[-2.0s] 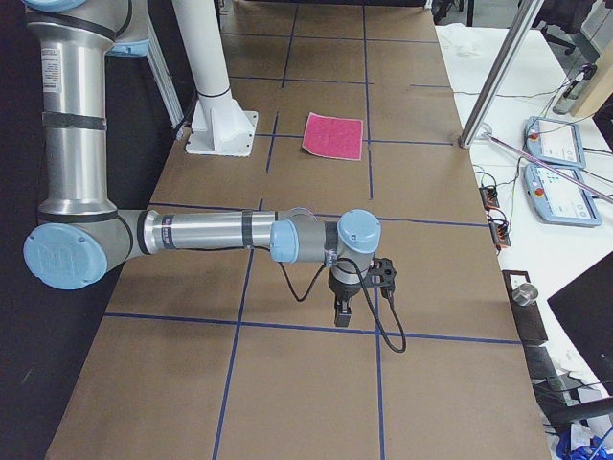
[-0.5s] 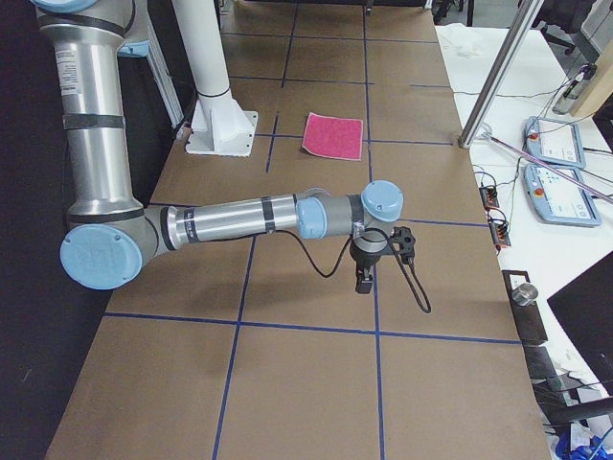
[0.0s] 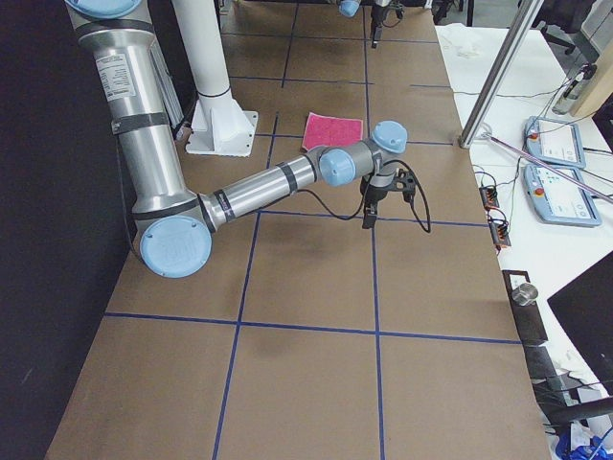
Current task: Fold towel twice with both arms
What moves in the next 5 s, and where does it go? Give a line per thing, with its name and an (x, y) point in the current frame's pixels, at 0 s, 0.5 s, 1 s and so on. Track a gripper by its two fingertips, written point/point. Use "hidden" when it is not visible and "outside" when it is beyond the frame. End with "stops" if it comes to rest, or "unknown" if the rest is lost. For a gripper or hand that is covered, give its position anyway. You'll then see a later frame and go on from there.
robot's left gripper: (370, 39)/(372, 48) (355, 63)/(361, 72) (338, 84)/(349, 94) (324, 96)/(336, 106) (316, 100)/(328, 110) (309, 104)/(321, 114) (303, 107)/(314, 118) (300, 109)/(311, 121) (302, 112)/(310, 121) (304, 114)/(310, 120) (307, 114)/(312, 119)
robot's right gripper: (366, 204)/(365, 228) (352, 169)/(347, 189) (331, 147)/(322, 163) (324, 133)/(313, 148) (331, 131)/(320, 146) (328, 133)/(316, 146) (316, 139)/(304, 151) stops

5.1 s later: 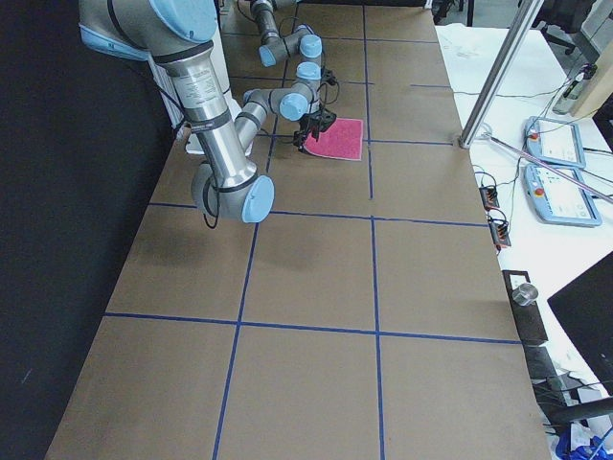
robot's right gripper: (314, 138)/(301, 151) (314, 138)/(301, 151) (313, 139)/(301, 152) (308, 144)/(296, 156) (305, 145)/(293, 157) (309, 143)/(297, 156) (310, 143)/(299, 155) (308, 146)/(301, 154) stops

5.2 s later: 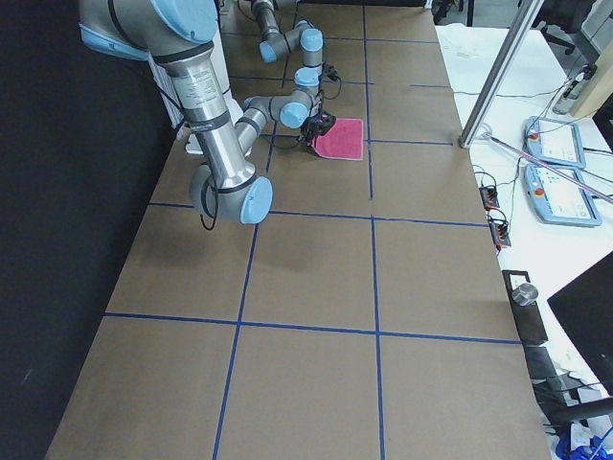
robot's left gripper: (312, 114)/(312, 114) (314, 108)/(314, 108) (307, 100)/(307, 100) (307, 100)/(307, 100) (313, 99)/(313, 99) (319, 105)/(319, 105) (320, 109)/(320, 109) (321, 109)/(321, 110) (326, 111)/(327, 112) (328, 114)/(329, 114) (334, 114)/(334, 114)
robot's right gripper: (309, 147)/(309, 147) (310, 138)/(310, 139) (301, 133)/(301, 134) (303, 133)/(303, 133) (312, 136)/(312, 137) (315, 142)/(315, 142) (315, 145)/(315, 146) (317, 146)/(317, 146) (322, 146)/(322, 146) (327, 147)/(327, 147) (331, 149)/(331, 149)

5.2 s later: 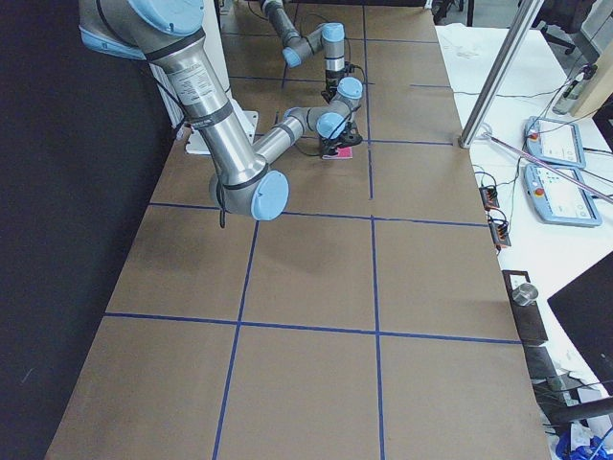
robot's left gripper: (336, 115)/(336, 115) (339, 115)/(339, 115) (338, 114)/(342, 115) (340, 104)/(355, 105) (333, 91)/(349, 93) (321, 106)/(334, 111) (321, 114)/(332, 119) (323, 117)/(330, 120) (324, 118)/(330, 120) (327, 119)/(328, 119) (329, 117)/(329, 117)
robot's right gripper: (334, 150)/(333, 150) (337, 152)/(336, 152) (342, 149)/(335, 151) (364, 143)/(344, 148) (375, 148)/(354, 158) (373, 157)/(353, 169) stops

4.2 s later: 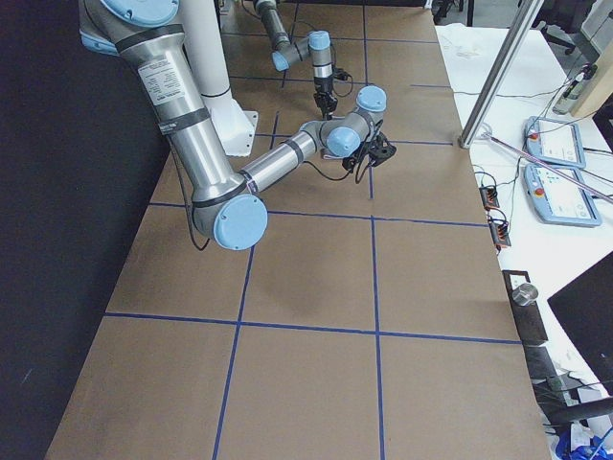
robot's left gripper: (325, 118)/(329, 120) (328, 118)/(328, 119) (330, 115)/(330, 115) (331, 115)/(331, 116) (330, 129)/(330, 129) (328, 142)/(328, 142) (329, 148)/(329, 148) (332, 148)/(331, 151) (337, 132)/(331, 145) (341, 86)/(335, 98) (353, 39)/(347, 49)
robot's right gripper: (370, 159)/(351, 171) (370, 158)/(351, 171) (371, 158)/(351, 171) (372, 159)/(353, 171) (373, 161)/(353, 173) (371, 163)/(351, 175) (369, 162)/(349, 175) (369, 162)/(349, 175) (375, 161)/(354, 174) (379, 154)/(360, 170) (381, 170)/(369, 193)

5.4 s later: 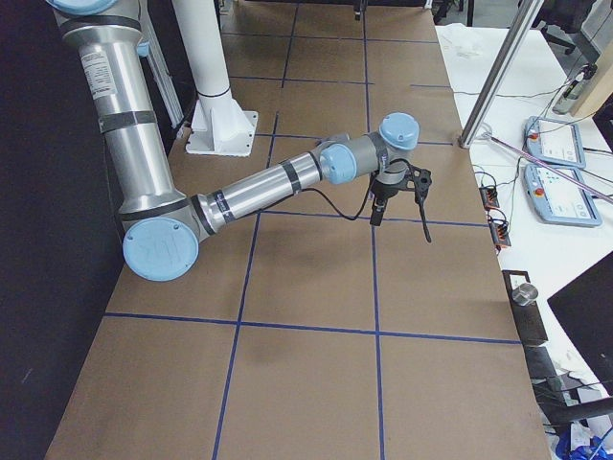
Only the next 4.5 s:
robot's left gripper: (363, 13)/(357, 22) outside/(362, 1) outside outside/(344, 3) stops
robot's right gripper: (381, 197)/(375, 223) (382, 251)/(381, 282) (373, 292)/(373, 328) (367, 300)/(364, 335) (362, 304)/(358, 339) (350, 320)/(345, 355) (352, 324)/(353, 359) (361, 305)/(362, 339) (363, 290)/(363, 323) (360, 289)/(360, 322)

